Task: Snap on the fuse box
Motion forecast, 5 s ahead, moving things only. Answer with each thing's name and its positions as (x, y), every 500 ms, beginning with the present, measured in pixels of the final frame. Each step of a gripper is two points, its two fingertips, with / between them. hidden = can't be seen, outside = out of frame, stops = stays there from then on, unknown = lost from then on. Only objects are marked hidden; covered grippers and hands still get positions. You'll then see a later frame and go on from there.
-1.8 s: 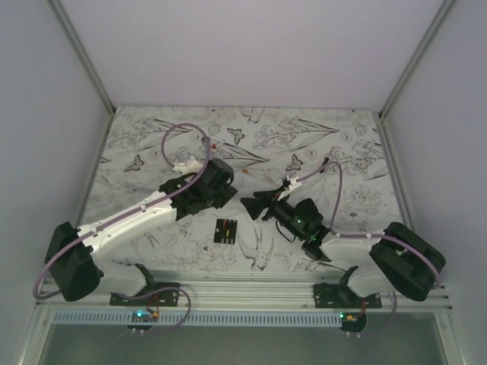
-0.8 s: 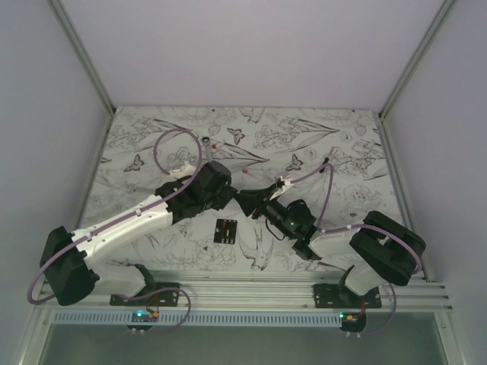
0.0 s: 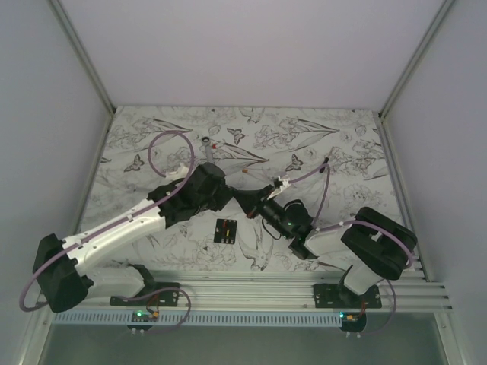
robot's left gripper: (231, 195)/(235, 189) (210, 210)/(222, 198) (200, 232)/(209, 228) (210, 241)/(213, 240) (217, 240)/(220, 239) (196, 238)/(208, 230) (182, 241)/(201, 227) stops
robot's right gripper: (233, 192)/(234, 192) (247, 191)/(247, 191) (258, 208)/(259, 208) (256, 211)/(256, 211) (240, 212)/(241, 212) (233, 216)/(233, 216) (228, 220)/(228, 220) (228, 221)/(228, 221) (226, 220)/(226, 220) (226, 221)/(226, 221) (231, 221)/(231, 221)

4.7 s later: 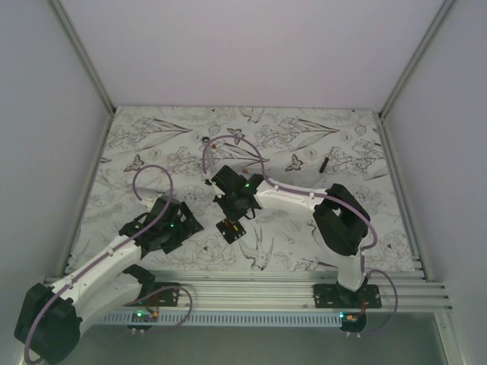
black fuse box: (231, 230) (232, 230) (232, 230) (233, 229) (234, 229) (235, 229) (236, 228) (237, 227) stops
robot's right gripper: (230, 221)/(230, 221) (231, 221)/(231, 221) (231, 220)/(231, 220) (233, 221)/(233, 221) (233, 219)/(233, 219) (235, 219)/(235, 219) (236, 220)/(240, 218) (238, 218)/(239, 218) (239, 219)/(239, 218) (239, 219)/(240, 219) (239, 221)/(244, 218)

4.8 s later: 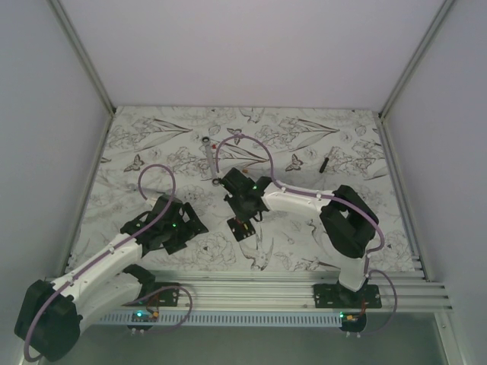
robot's left gripper: (186, 245)/(207, 229) (186, 245)/(207, 230) (186, 245)/(207, 230) (187, 245)/(208, 230) (187, 246)/(208, 231) (187, 246)/(208, 231) (188, 245)/(209, 230) (190, 233)/(212, 220) (199, 202)/(222, 196) (190, 205)/(215, 198) (188, 209)/(213, 202)
robot's right gripper: (240, 220)/(243, 219) (238, 219)/(242, 216) (238, 217)/(240, 216) (239, 218)/(239, 218) (240, 220)/(240, 220) (241, 220)/(241, 220) (238, 218)/(239, 218) (231, 204)/(243, 197) (255, 190)/(275, 184) (243, 176)/(257, 173) (241, 169)/(250, 168)

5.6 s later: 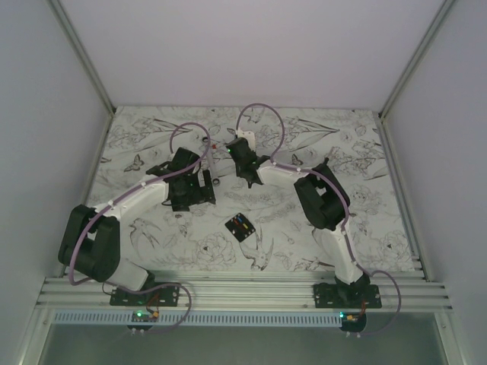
robot's left gripper: (189, 209)/(214, 203) (192, 207)/(217, 200) (192, 208)/(217, 201) (192, 212)/(217, 205) (192, 212)/(217, 205) (193, 213)/(217, 206) (194, 213)/(218, 207) (200, 213)/(221, 206) (215, 207)/(226, 201) (226, 204)/(232, 201) (231, 208)/(235, 206)
robot's right gripper: (243, 170)/(247, 169) (252, 188)/(256, 187) (268, 214)/(273, 213) (268, 220)/(277, 217) (264, 217)/(272, 214) (268, 222)/(276, 218) (268, 221)/(274, 218) (268, 220)/(272, 218) (250, 208)/(253, 205) (238, 208)/(241, 205) (237, 209)/(239, 206)

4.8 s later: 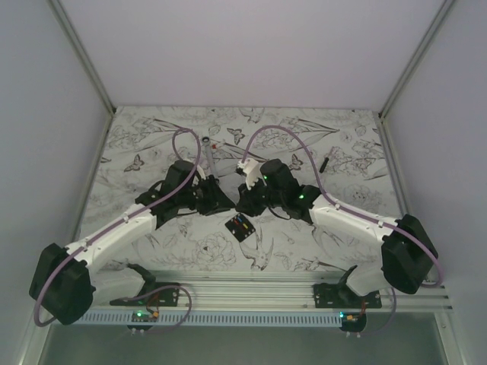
small orange fuse: hidden hidden hidden (228, 202) (223, 198) (219, 193) (218, 191) (217, 191) (221, 189) hidden hidden
robot's left gripper: (230, 208)/(235, 205) (230, 206)/(234, 204) (232, 205)/(233, 205) (223, 201)/(223, 201) (218, 196)/(219, 196) (214, 192)/(214, 192) (215, 192)/(215, 191) (213, 192)/(215, 190) (195, 208)/(203, 204) (172, 222)/(197, 219) (165, 221)/(193, 219)
robot's right gripper: (236, 209)/(239, 205) (235, 209)/(237, 206) (234, 209)/(237, 206) (230, 204)/(236, 198) (224, 194)/(226, 192) (222, 192)/(224, 192) (219, 193)/(219, 192) (218, 193)/(218, 193) (229, 191)/(229, 191) (246, 203)/(246, 203) (242, 212)/(243, 212)

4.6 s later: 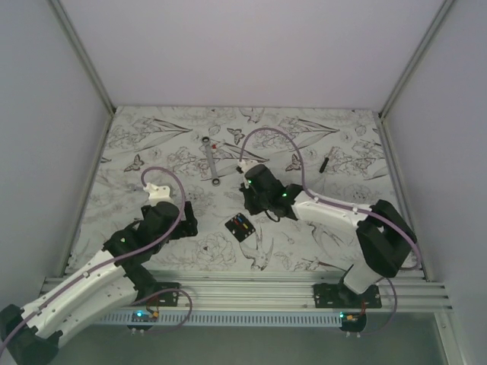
robot's right gripper: (246, 206)/(246, 206) (242, 212)/(242, 212) (244, 215)/(244, 215) (244, 216)/(244, 216) (244, 217)/(244, 217) (244, 218)/(244, 218) (244, 218)/(244, 218) (243, 223)/(247, 219) (243, 219)/(247, 216) (242, 219)/(245, 216) (241, 218)/(242, 217)

